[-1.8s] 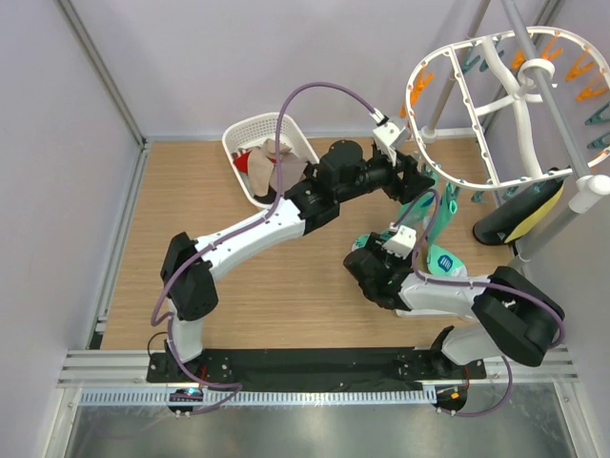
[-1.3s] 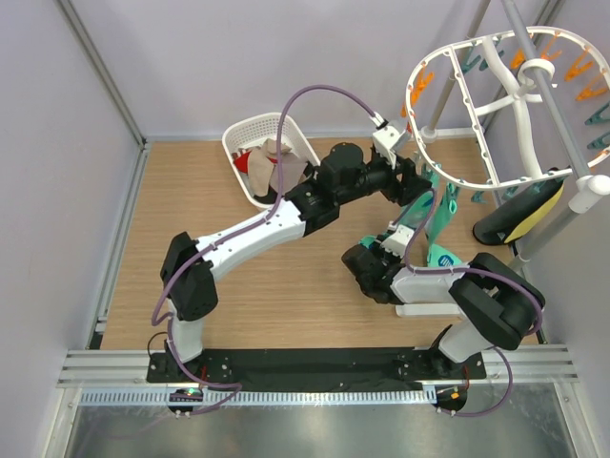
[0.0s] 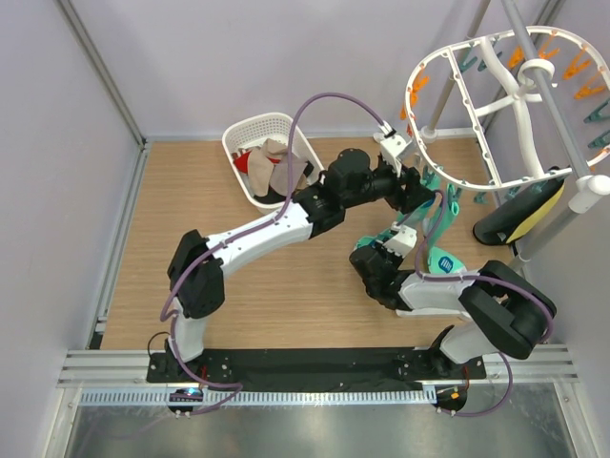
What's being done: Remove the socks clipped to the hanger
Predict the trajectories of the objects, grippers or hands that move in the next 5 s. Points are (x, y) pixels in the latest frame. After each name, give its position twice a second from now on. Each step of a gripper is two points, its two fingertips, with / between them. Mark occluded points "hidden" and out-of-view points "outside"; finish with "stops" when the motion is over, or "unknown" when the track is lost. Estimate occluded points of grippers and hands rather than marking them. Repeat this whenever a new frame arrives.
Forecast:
teal patterned sock: (401, 219) (402, 218) (403, 217) (405, 218) (407, 220) (407, 221) (406, 223) (401, 226) (386, 233) (341, 230) (279, 193)
teal patterned sock: (444, 238) (445, 238) (446, 238) (447, 238) (449, 239) (449, 239) (451, 240) (452, 241) (456, 242) (460, 242) (465, 245)
white round clip hanger: (511, 107) (510, 108) (509, 109) (509, 109) (508, 108) (508, 108) (508, 109) (508, 106) (506, 108) (499, 113) (496, 114)
robot's left gripper: (420, 177)/(434, 192) (404, 180)/(416, 193) (419, 163)/(426, 172) (430, 174)/(436, 181) (433, 174)/(441, 182) (433, 181)/(443, 191) (441, 172)/(451, 182) (444, 176)/(451, 183) (447, 177)/(450, 180) (384, 166)/(409, 182) (194, 121)/(229, 114)
robot's right gripper: (382, 251)/(382, 251) (384, 253)/(384, 253) (384, 251)/(384, 251) (384, 250)/(385, 250) (384, 251)/(384, 251) (381, 253)/(382, 253) (379, 254)/(379, 254) (377, 255)/(377, 255) (375, 256)/(375, 256) (352, 253)/(352, 253) (281, 150)/(281, 150)

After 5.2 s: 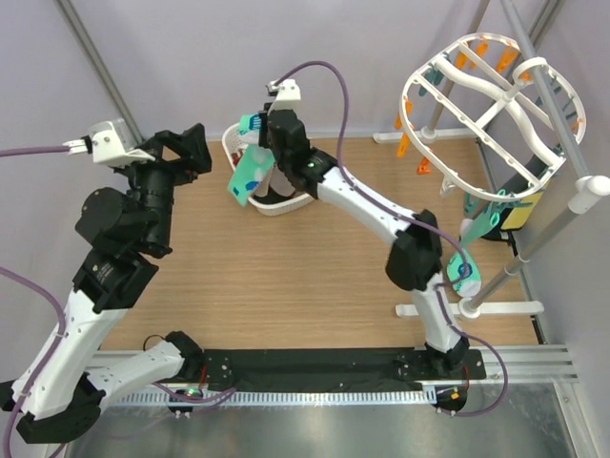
teal patterned sock: (251, 164) (256, 158) (260, 156) (267, 161) stops
teal patterned sock: (470, 249) (468, 249) (467, 249) (464, 248) (462, 245) (460, 244) (460, 246) (460, 249) (464, 248) (463, 251) (442, 247)
robot's left gripper: (167, 133)/(204, 123) (191, 148)/(228, 142) (194, 147)/(229, 141) (201, 146)/(238, 140) (232, 143)/(264, 142) (262, 163)/(289, 165) (300, 173)/(321, 179) (390, 238)/(408, 259) (440, 242)/(463, 265) (454, 227)/(465, 235) (425, 232)/(425, 232)
robot's right gripper: (264, 122)/(264, 122) (280, 124)/(280, 124) (291, 131)/(291, 131) (257, 176)/(279, 170) (315, 204)/(354, 205) (364, 258)/(399, 269) (392, 214)/(426, 232) (458, 178)/(497, 195) (478, 181)/(511, 195) (491, 188)/(519, 201) (435, 191)/(476, 198)

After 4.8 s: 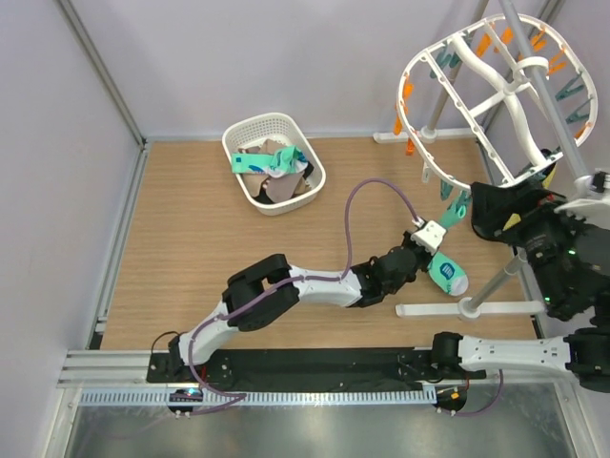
teal patterned sock: (447, 247) (437, 247) (426, 247) (416, 247) (411, 242) (406, 234) stops
white round clip hanger: (498, 103) (498, 108) (499, 113) (499, 118) (501, 116) (503, 113) stops
robot's left gripper: (436, 236)/(436, 236) (423, 228)/(423, 228) (420, 229)/(421, 230) (418, 230)/(419, 230) (416, 229)/(416, 229) (409, 226)/(410, 226) stops
robot's right gripper: (471, 183)/(512, 195) (422, 191)/(458, 205) (409, 195)/(446, 202) (421, 183)/(454, 189) (422, 182)/(449, 185) (422, 178)/(450, 181) (423, 177)/(447, 180) (421, 170)/(437, 171) (429, 170)/(431, 171) (431, 170)/(448, 174) (424, 172)/(446, 176)

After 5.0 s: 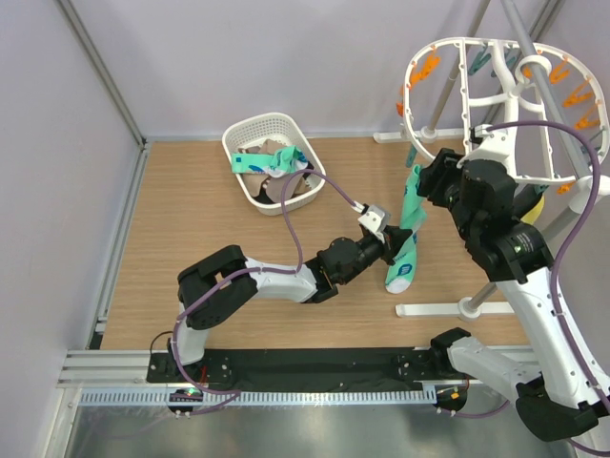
teal patterned sock: (407, 230) (407, 230) (407, 230) (407, 230) (407, 230) (407, 229) (390, 215) (344, 178) (308, 158) (289, 163) (278, 160)
white round clip hanger: (507, 111) (508, 109) (508, 109) (507, 109) (508, 108) (507, 109) (505, 107) (502, 105) (499, 106) (495, 111) (493, 114)
robot's left gripper: (411, 229)/(411, 229) (411, 229)/(411, 229) (411, 229)/(411, 230) (411, 229)/(411, 229) (411, 229)/(412, 229) (411, 228)/(412, 229) (411, 229)/(412, 229) (355, 194)/(355, 194) (275, 88)/(276, 88) (284, 167)/(285, 167) (279, 159)/(300, 154)
robot's right gripper: (424, 172)/(446, 176) (419, 168)/(443, 174) (418, 164)/(441, 170) (414, 170)/(436, 175) (419, 161)/(437, 166) (415, 164)/(432, 169) (423, 161)/(427, 162) (421, 160)/(438, 164) (394, 189)/(430, 187) (377, 207)/(406, 200) (398, 203)/(429, 195)

